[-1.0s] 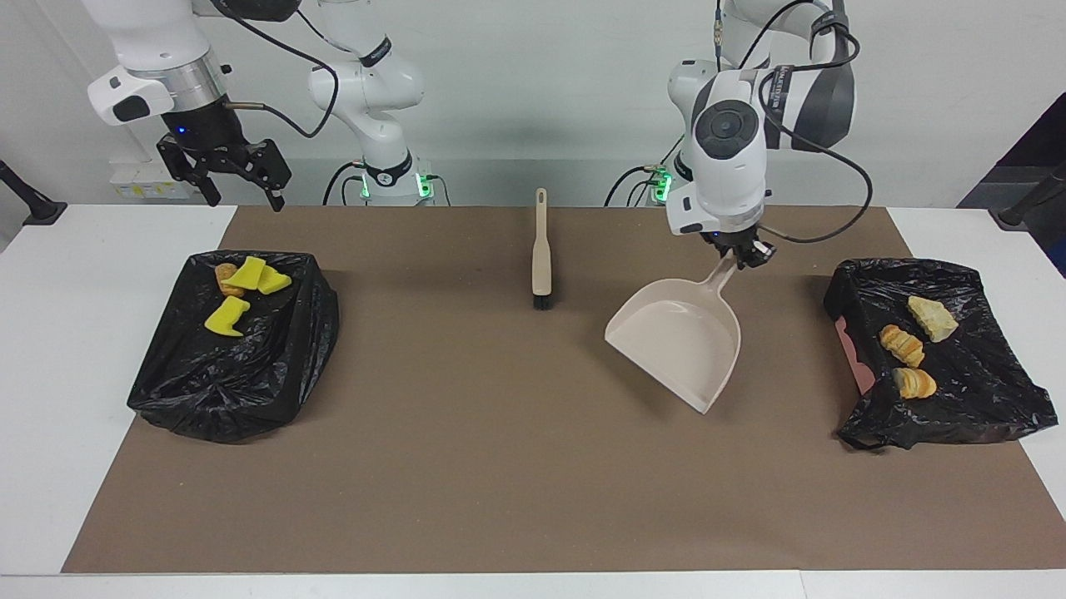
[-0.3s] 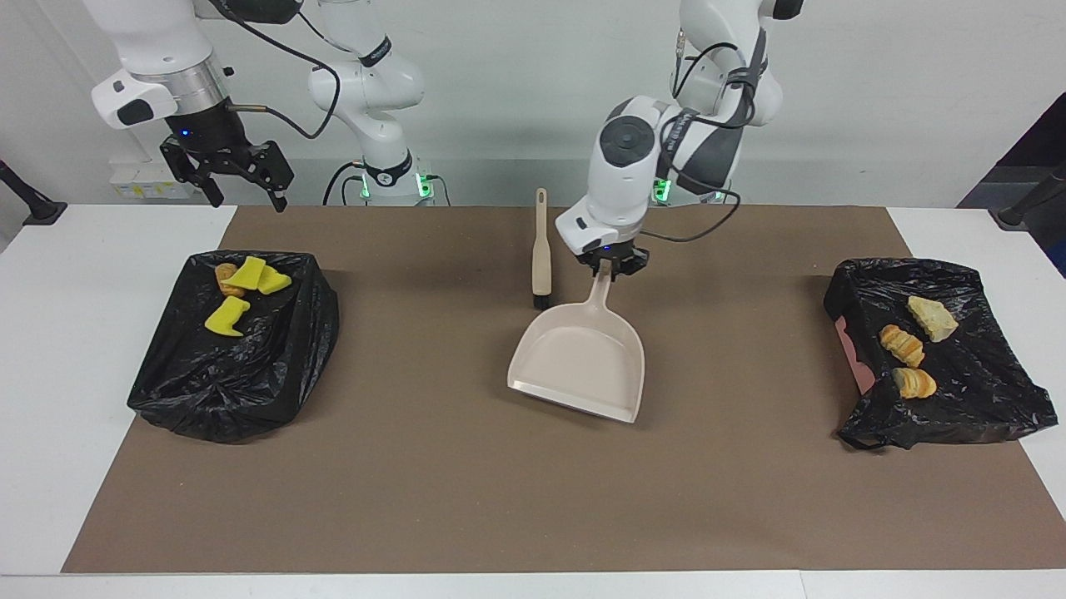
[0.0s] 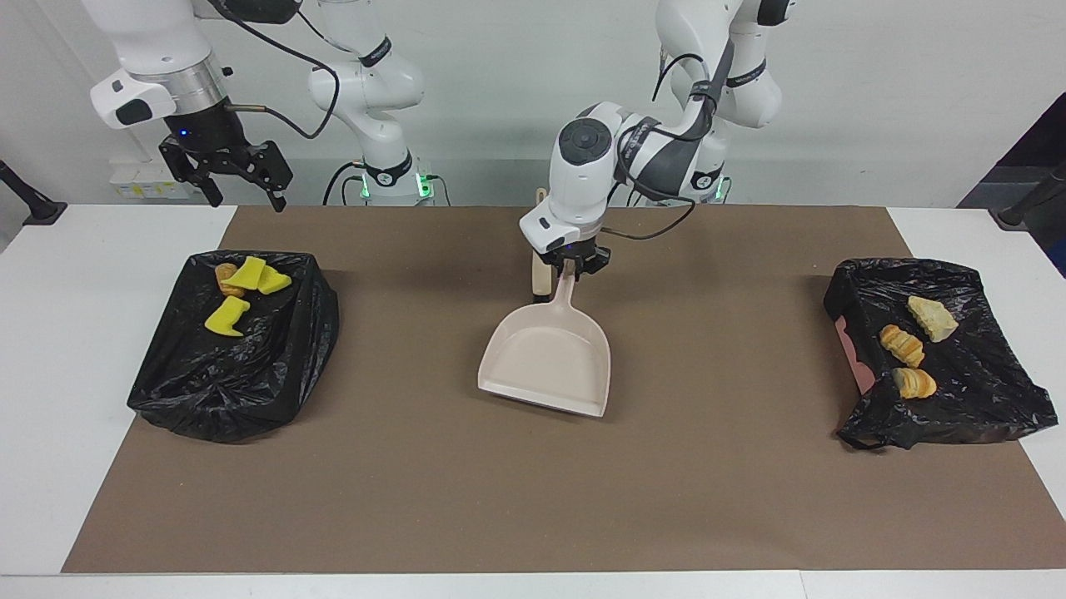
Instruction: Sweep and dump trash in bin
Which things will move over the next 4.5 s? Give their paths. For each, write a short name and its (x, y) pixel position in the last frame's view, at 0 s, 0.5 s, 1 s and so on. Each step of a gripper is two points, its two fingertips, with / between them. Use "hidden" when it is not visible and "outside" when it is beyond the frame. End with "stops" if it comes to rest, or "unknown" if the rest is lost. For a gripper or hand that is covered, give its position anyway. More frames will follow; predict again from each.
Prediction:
beige dustpan: (546, 353) (528, 362) stops
robot's left gripper: (561, 276)/(575, 279) (531, 290)/(549, 292) (559, 306)/(604, 308) (661, 340)/(708, 338) (752, 336)/(804, 340) (817, 305)/(869, 308) (834, 267)/(887, 267) (836, 230)/(890, 229) (825, 216)/(878, 215) (821, 205)/(876, 205)

